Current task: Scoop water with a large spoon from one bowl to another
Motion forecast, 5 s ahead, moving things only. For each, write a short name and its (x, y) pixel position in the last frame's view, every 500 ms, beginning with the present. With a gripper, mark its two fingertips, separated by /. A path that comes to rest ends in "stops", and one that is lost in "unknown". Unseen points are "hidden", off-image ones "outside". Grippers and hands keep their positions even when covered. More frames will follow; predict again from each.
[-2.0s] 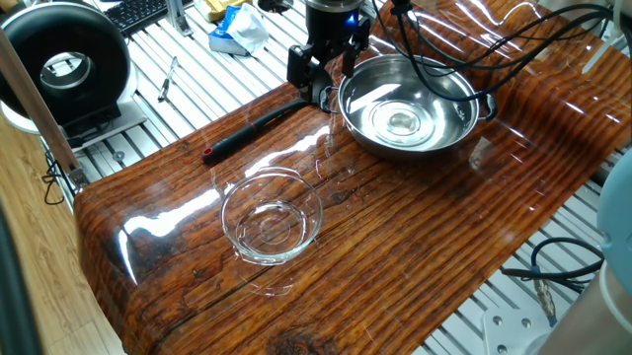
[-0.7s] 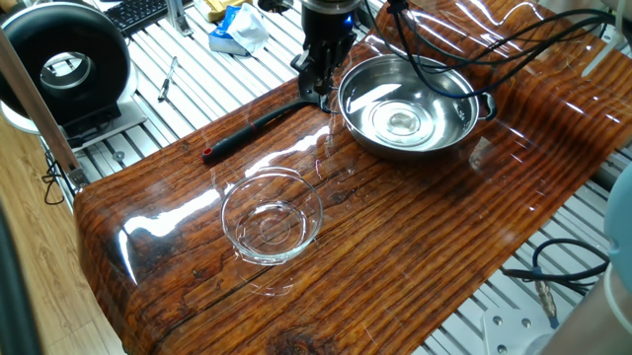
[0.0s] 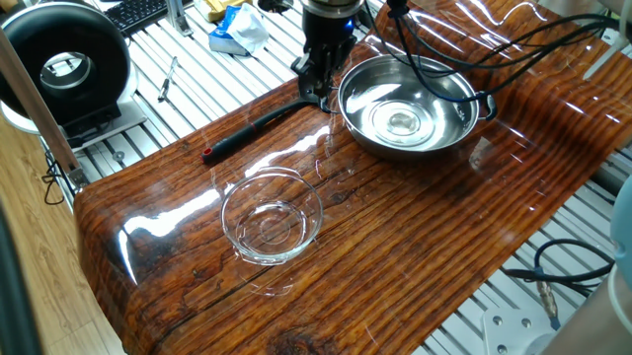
gripper: (317, 94)/(318, 94) (317, 95)/(317, 95) (311, 99)/(312, 99) (304, 102)/(304, 102) (300, 104)/(301, 104) (300, 105)/(300, 105) (299, 106)/(300, 106) (300, 107)/(300, 106) (305, 106)/(305, 105) (315, 111)/(316, 111) (318, 111)/(318, 111)

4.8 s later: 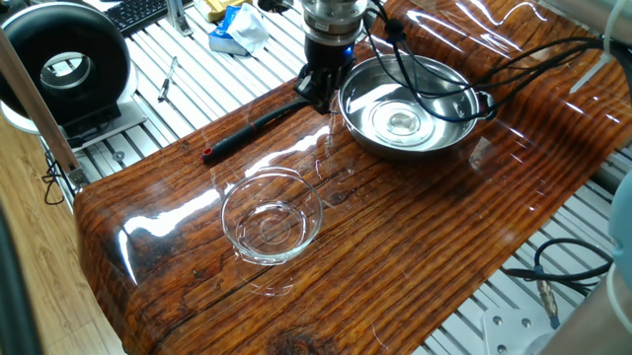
gripper: (318, 112)/(319, 112) (314, 109)/(314, 108) (308, 105)/(308, 105) (304, 106)/(304, 106) (284, 108)/(284, 107) (268, 117)/(270, 113) (261, 121)/(262, 117) (254, 128)/(253, 113) (243, 129)/(239, 112) (234, 135)/(227, 116) (236, 142)/(226, 123)

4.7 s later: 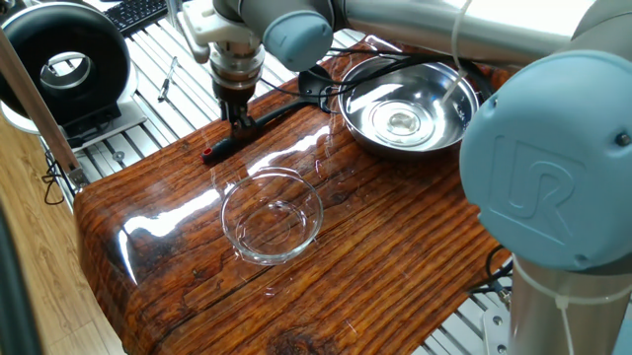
gripper: (235, 138)/(226, 119) (238, 146)/(226, 127) (240, 148)/(229, 131) (244, 147)/(232, 129) (241, 144)/(230, 126) (233, 147)/(222, 129) (228, 151)/(217, 133) (229, 150)/(218, 133) (230, 150)/(219, 133) (229, 155)/(219, 141) (224, 149)/(224, 148)

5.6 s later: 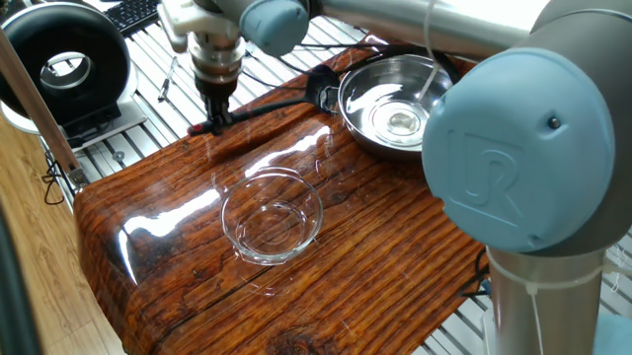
black ladle with red accents: (270, 105) (260, 91) (268, 81) (284, 71) (305, 65) (333, 68) (341, 80) (346, 100) (341, 105) (344, 101) (346, 98)
gripper: (217, 130)/(217, 130) (205, 115)/(205, 115) (211, 104)/(211, 104) (228, 93)/(227, 92) (251, 82)/(251, 81) (271, 79)/(271, 79) (274, 87)/(274, 87) (276, 93)/(276, 93) (271, 97)/(271, 97) (274, 95)/(274, 95) (276, 93)/(276, 93)

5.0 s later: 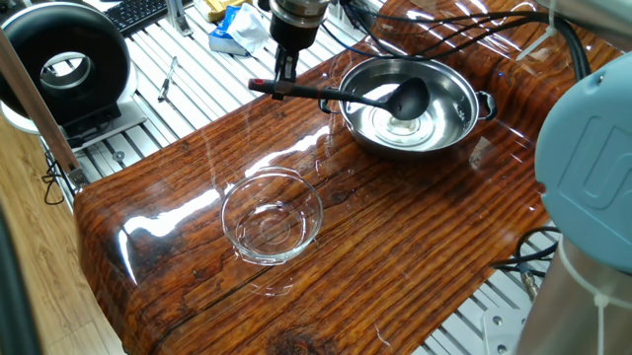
black ladle with red accents: (346, 98) (338, 106) (348, 110) (358, 107) (364, 112) (365, 116) (365, 117) (363, 118) (362, 120) (362, 109) (355, 92)
gripper: (276, 93)/(276, 93) (268, 95)/(268, 95) (275, 94)/(276, 94) (289, 93)/(289, 92) (295, 97)/(295, 97) (298, 101)/(298, 101) (299, 102)/(299, 102) (299, 104)/(299, 104) (301, 106)/(301, 106) (305, 98)/(305, 98) (294, 74)/(294, 74)

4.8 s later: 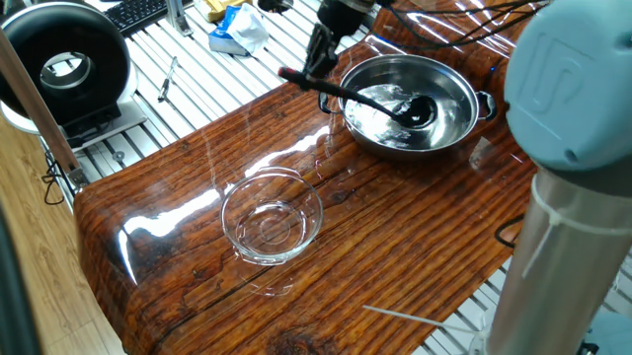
black ladle with red accents: (361, 99) (346, 85) (338, 80) (341, 79) (344, 82) (347, 85) (351, 89) (355, 91) (358, 93) stops
gripper: (303, 88)/(302, 88) (288, 66)/(288, 66) (279, 56)/(279, 55) (282, 53)/(282, 53) (288, 52)/(288, 52) (291, 54)/(291, 53) (295, 58)/(295, 58) (300, 59)/(300, 58) (303, 61)/(303, 61) stops

